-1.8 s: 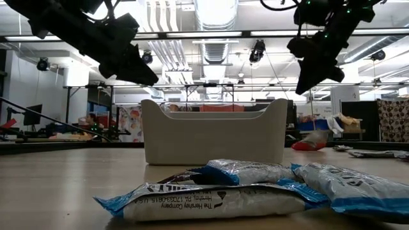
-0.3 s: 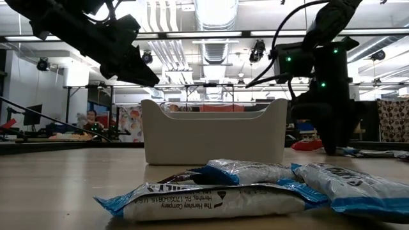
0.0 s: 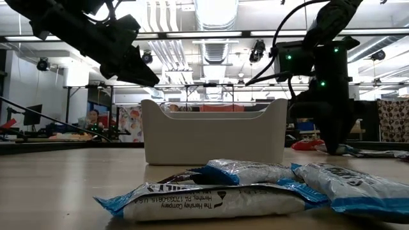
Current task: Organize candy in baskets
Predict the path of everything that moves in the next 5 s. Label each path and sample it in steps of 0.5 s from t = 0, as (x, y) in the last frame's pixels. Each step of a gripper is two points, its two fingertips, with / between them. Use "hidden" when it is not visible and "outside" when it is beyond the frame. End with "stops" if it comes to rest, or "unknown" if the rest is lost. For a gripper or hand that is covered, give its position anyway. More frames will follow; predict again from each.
white and blue candy packet: (334, 149) (318, 116) (268, 50) (240, 63) hidden hidden hidden hidden hidden hidden hidden
robot's left gripper: (154, 83)/(158, 81) (155, 79)/(159, 75) (164, 41)/(167, 34) outside outside (160, 21)/(158, 6) (163, 23)/(161, 11) (170, 10)/outside stops
robot's right gripper: (333, 154)/(336, 153) (314, 116)/(315, 116) (264, 49)/(264, 50) (227, 59)/(227, 60) (225, 69)/(226, 75) (269, 70)/(271, 83) (407, 110)/outside outside outside outside outside

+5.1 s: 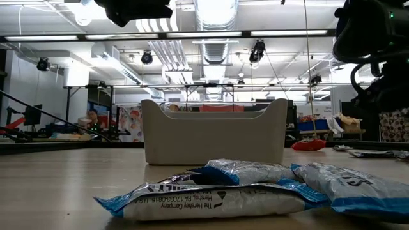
brown chocolate bar: hidden (399, 92) (302, 61) (227, 58) (221, 88) (220, 105) hidden hidden hidden hidden hidden
robot's left gripper: (171, 12)/(170, 1) (171, 12)/(170, 1) (170, 13)/outside (170, 15)/(171, 2) (167, 28)/(170, 21) (168, 53)/(170, 53) (169, 58)/(171, 58) (168, 59)/(170, 60) (168, 58)/(170, 59) (166, 61)/(167, 61) (166, 61)/(167, 61)
robot's right gripper: outside outside (276, 57)/(277, 58) (213, 48)/(213, 48) (221, 92)/(222, 92) (213, 104)/(215, 104) (212, 103)/(218, 104) (248, 93)/(253, 94) (276, 83)/(281, 84) (298, 104)/(305, 104) (305, 127)/(312, 126)

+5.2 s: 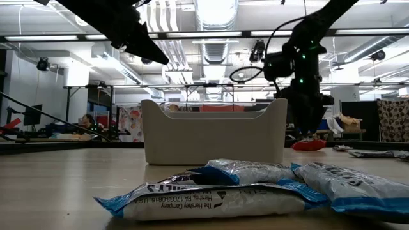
red candy packet: (309, 145) (310, 145) (307, 143) (279, 100) (247, 64) (221, 64) (207, 78) hidden hidden hidden hidden
robot's left gripper: (166, 61)/(167, 61) (166, 61)/(167, 61) (166, 61)/(167, 61) (165, 58)/(166, 58) (165, 58)/(166, 58) (167, 54)/(168, 53) (167, 50)/(168, 50) (167, 50)/(168, 49) (167, 51)/(168, 50) (169, 53)/(171, 52) (170, 52)/(171, 51)
robot's right gripper: (306, 135)/(313, 133) (314, 147)/(320, 145) (314, 146)/(315, 146) (283, 102)/(283, 102) (249, 69)/(249, 70) (221, 71)/(221, 71) (208, 86)/(208, 87) (205, 94)/(208, 97) (217, 88)/(221, 93) (257, 92)/(263, 96) (304, 95)/(309, 96)

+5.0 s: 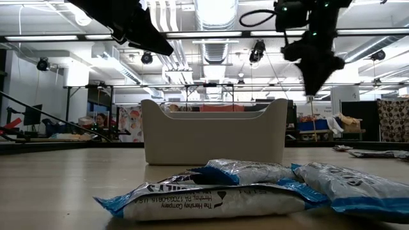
brown and silver chocolate bar: (376, 154) (376, 154) (376, 154) (376, 154) (376, 154) (376, 154) (375, 154) (368, 154) (363, 155) stops
robot's right gripper: (309, 94)/(313, 95) (357, 103)/(355, 105) (359, 115)/(349, 115) (376, 137)/(365, 134) (369, 149)/(360, 145) (375, 160)/(366, 156) (372, 162)/(367, 160) (364, 152)/(364, 152) (345, 137)/(345, 137) (382, 142)/(382, 142) (378, 144)/(388, 145)

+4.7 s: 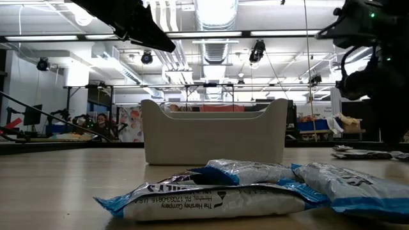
brown and silver chocolate bar: (363, 155) (359, 155) (358, 155) (357, 155) (350, 149) (335, 135) (320, 121) (312, 102) (307, 118) (303, 144) (300, 154)
robot's right gripper: (390, 144)/(392, 144) (383, 151)/(394, 152) (375, 150)/(384, 151) (368, 155)/(379, 159) (378, 171)/(380, 172) (346, 141)/(346, 141) (320, 98)/(320, 98) (309, 81)/(309, 81) (301, 67)/(301, 67) (286, 60)/(286, 60) (311, 99)/(311, 99)

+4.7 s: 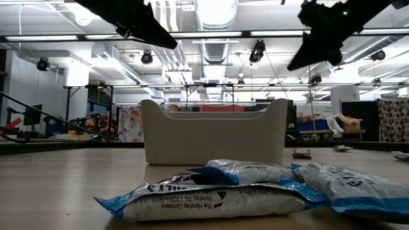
brown and silver chocolate bar: (302, 154) (299, 154) (297, 154) (298, 154) (303, 156) (304, 156) (304, 156) (304, 156) (300, 154) (314, 156) (336, 160)
robot's right gripper: (289, 69)/(289, 69) (312, 121)/(312, 121) (299, 143)/(299, 143) (300, 153)/(300, 153) (300, 143)/(300, 143) (327, 156)/(327, 156) (303, 141)/(303, 141) (321, 155)/(321, 155) (304, 149)/(304, 149) (341, 157)/(341, 157) (344, 128)/(344, 128)

